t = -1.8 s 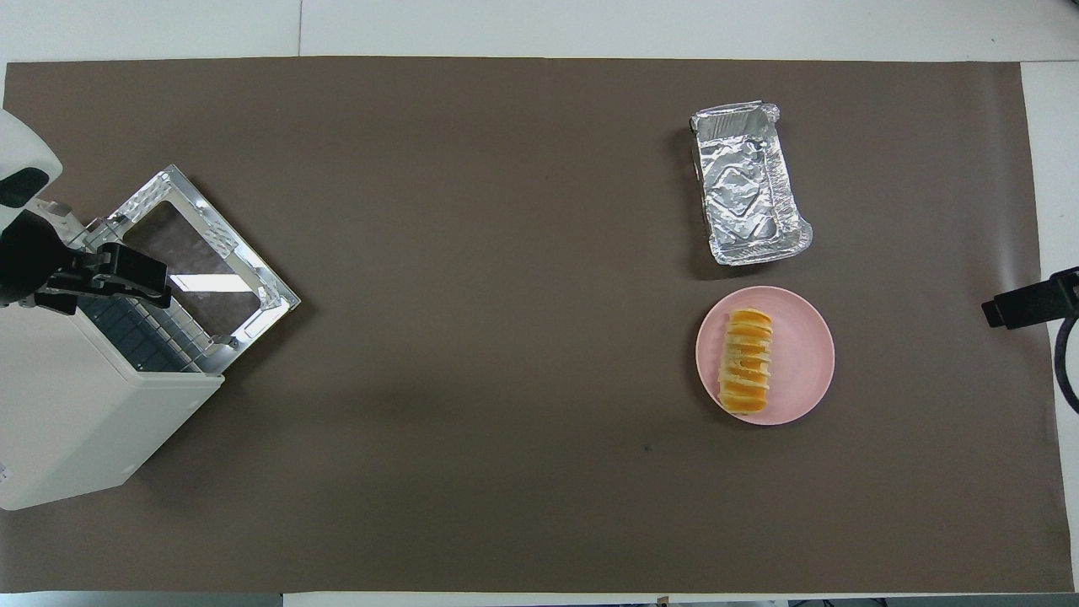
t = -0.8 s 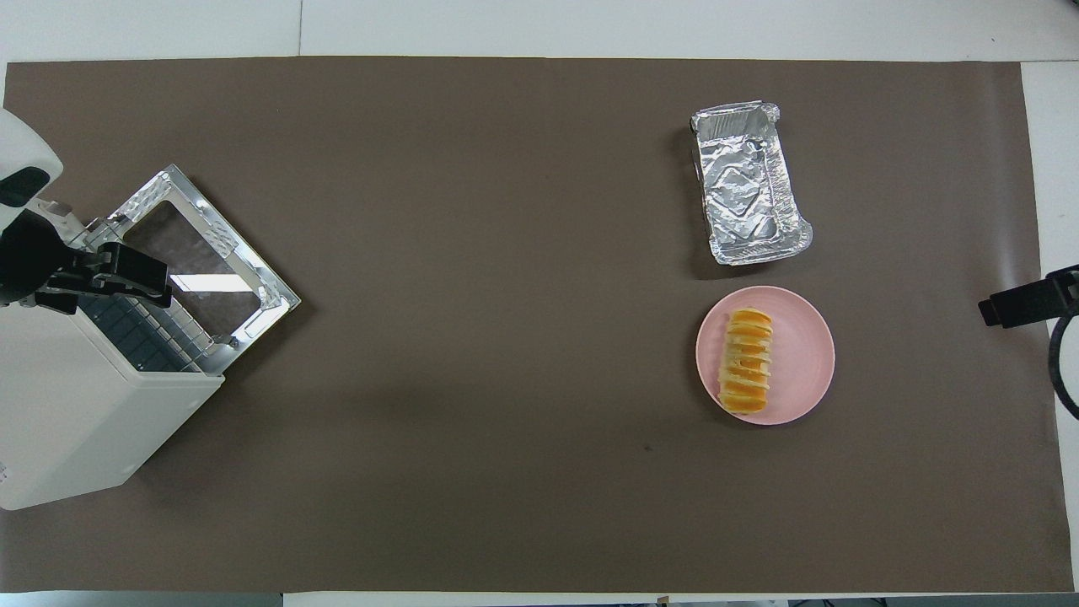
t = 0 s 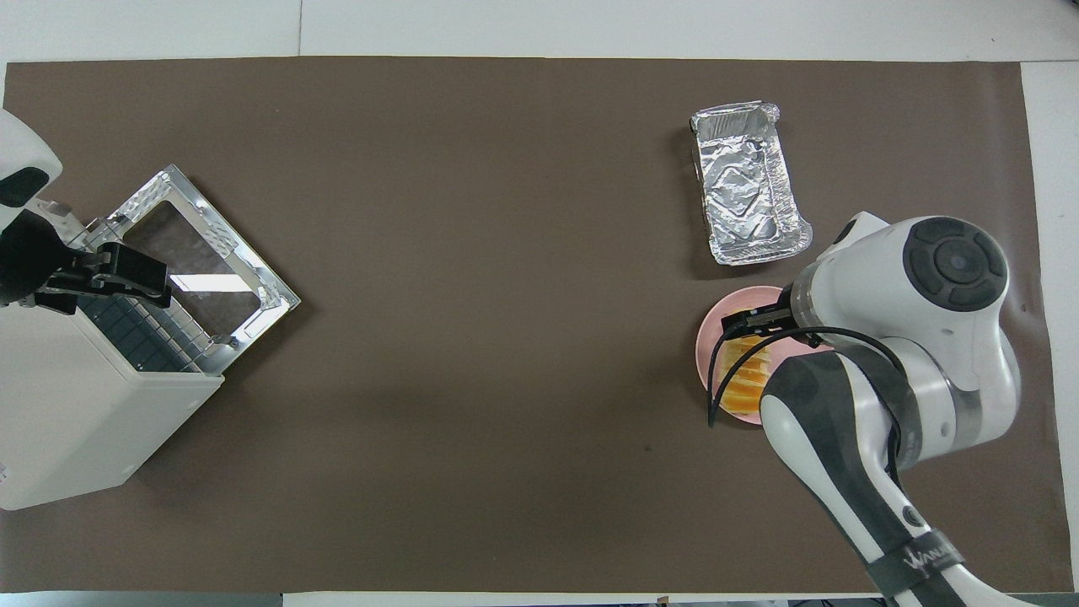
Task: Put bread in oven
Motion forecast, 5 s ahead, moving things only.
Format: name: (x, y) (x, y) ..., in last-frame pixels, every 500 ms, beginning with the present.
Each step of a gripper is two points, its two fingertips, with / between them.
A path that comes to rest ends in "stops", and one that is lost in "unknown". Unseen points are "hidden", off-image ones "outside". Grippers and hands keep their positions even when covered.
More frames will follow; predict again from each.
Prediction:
golden ridged bread: (747, 361) (747, 361) (747, 361) (747, 361) (746, 354) (748, 315) (773, 214) (748, 178) (736, 171) (730, 177) (727, 182)
right gripper: (723, 327)/(789, 334) (716, 337)/(785, 344) (711, 345)/(782, 351) (715, 346)/(777, 352) (725, 337)/(769, 343) (730, 292)/(772, 299) (753, 184)/(797, 188) (728, 155)/(770, 155) (716, 153)/(758, 152) (707, 159)/(757, 156) (706, 163)/(767, 157)

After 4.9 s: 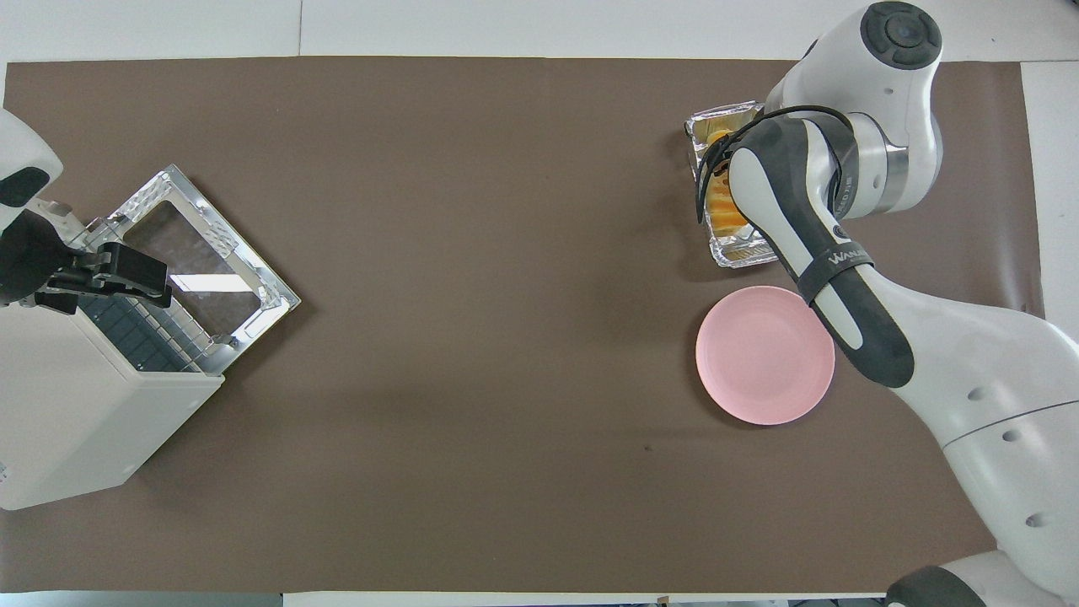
golden ridged bread: (727, 182) (727, 182) (727, 182) (741, 179) (737, 184) (672, 196) (522, 223) (455, 265) (455, 282) (458, 290) (462, 292)
aluminium foil tray: (744, 184) (744, 184) (744, 184) (755, 181) (753, 183) (687, 195) (528, 228) (459, 272) (459, 289) (463, 297) (467, 300)
left gripper: (167, 303)/(73, 312) (167, 303)/(73, 312) (167, 303)/(73, 312) (167, 303)/(73, 312) (167, 303)/(73, 312) (167, 303)/(73, 312) (167, 303)/(73, 312) (167, 303)/(73, 312) (167, 303)/(73, 312) (176, 299)/(82, 306) (306, 284)/(217, 294)
right gripper: (701, 162)/(764, 157) (732, 167)/(785, 161) (760, 172)/(804, 165) (781, 172)/(797, 170) (784, 172)/(796, 170) (722, 179)/(734, 178) (566, 210)/(578, 210) (494, 265)/(506, 265) (491, 283)/(506, 283) (499, 265)/(537, 268) (591, 209)/(631, 221)

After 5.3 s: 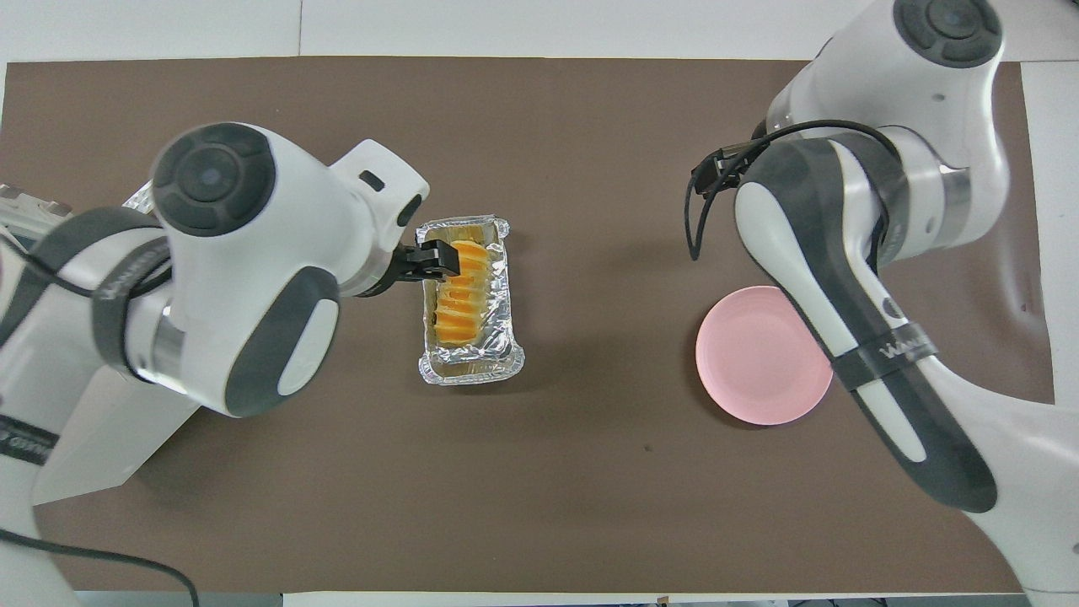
golden ridged bread: (462, 292) (462, 292) (462, 293) (439, 291) (262, 250) (190, 257) (128, 271) (99, 290) (98, 299) stops
aluminium foil tray: (467, 300) (467, 300) (468, 301) (445, 300) (269, 253) (197, 257) (134, 268) (107, 279) (104, 285) stops
left gripper: (455, 273)/(374, 288) (527, 295)/(449, 302) (545, 307)/(485, 310) (490, 295)/(479, 299) (309, 229)/(299, 236) (237, 231)/(227, 238) (176, 243)/(165, 249) (153, 267)/(143, 273) (150, 279)/(140, 285) stops
right gripper: (695, 174)/(708, 192) (802, 193)/(809, 216) (877, 233)/(884, 257) (951, 311)/(960, 331) (964, 303)/(973, 324) stops

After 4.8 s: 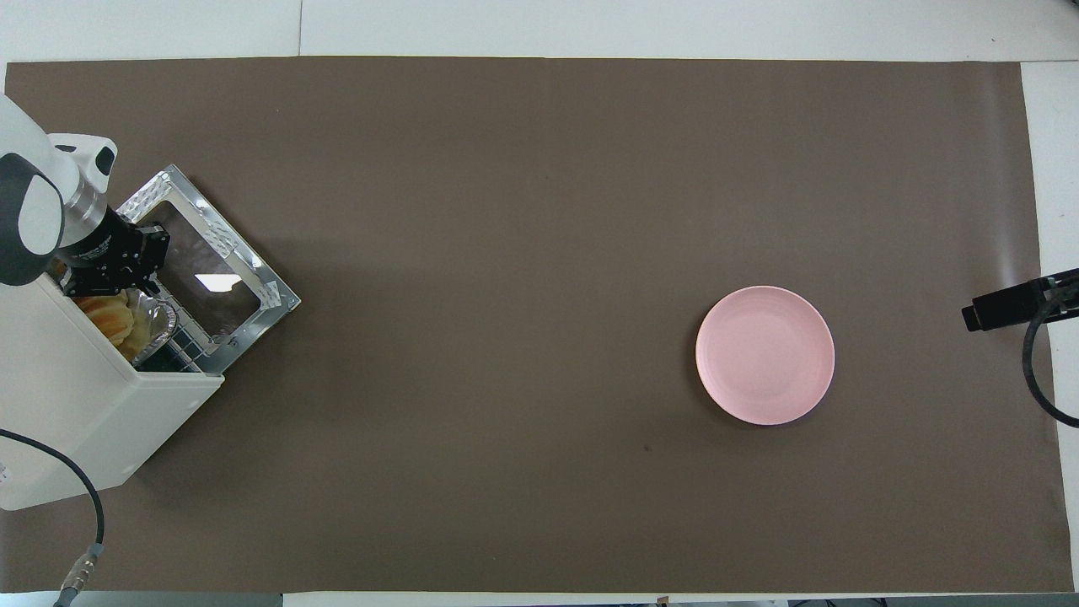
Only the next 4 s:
left gripper: (145, 285)/(135, 292) (145, 285)/(135, 292) (174, 257)/(118, 289) (192, 245)/(122, 283) (191, 245)/(111, 277) (147, 276)/(56, 302) (135, 312)/(39, 325) (140, 330)/(42, 333) (140, 318)/(42, 319)

